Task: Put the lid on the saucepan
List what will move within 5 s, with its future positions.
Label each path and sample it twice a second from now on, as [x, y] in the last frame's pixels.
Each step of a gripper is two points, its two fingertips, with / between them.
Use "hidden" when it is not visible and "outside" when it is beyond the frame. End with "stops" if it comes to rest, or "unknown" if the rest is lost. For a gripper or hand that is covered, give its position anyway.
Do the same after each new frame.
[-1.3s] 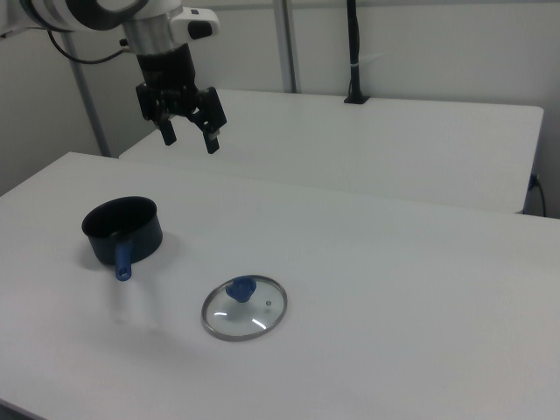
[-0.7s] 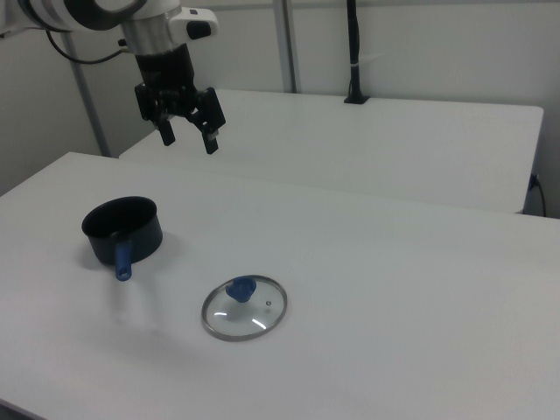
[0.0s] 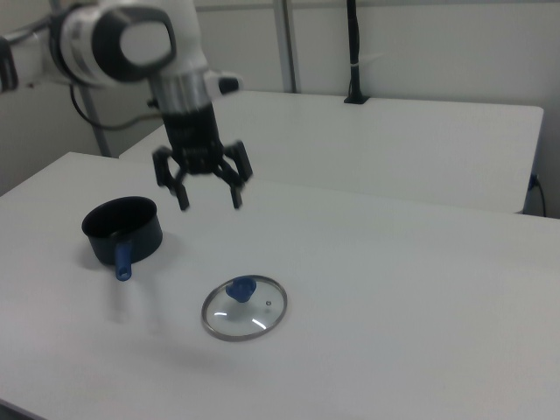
glass lid with blue knob: [244, 307] [243, 307] [243, 306] [231, 290] [214, 266] [184, 240] [143, 213] [123, 204] [119, 208] [116, 212] [115, 213]
gripper: [237, 205]/[188, 207] [257, 263]/[217, 257] [259, 291]/[225, 280] [255, 299]/[227, 290] [238, 278]/[219, 272] [189, 212]/[171, 207] [135, 200]/[121, 193] [128, 203]/[115, 197] [124, 208]/[110, 201] [128, 200]/[108, 188] [135, 155]/[117, 141]

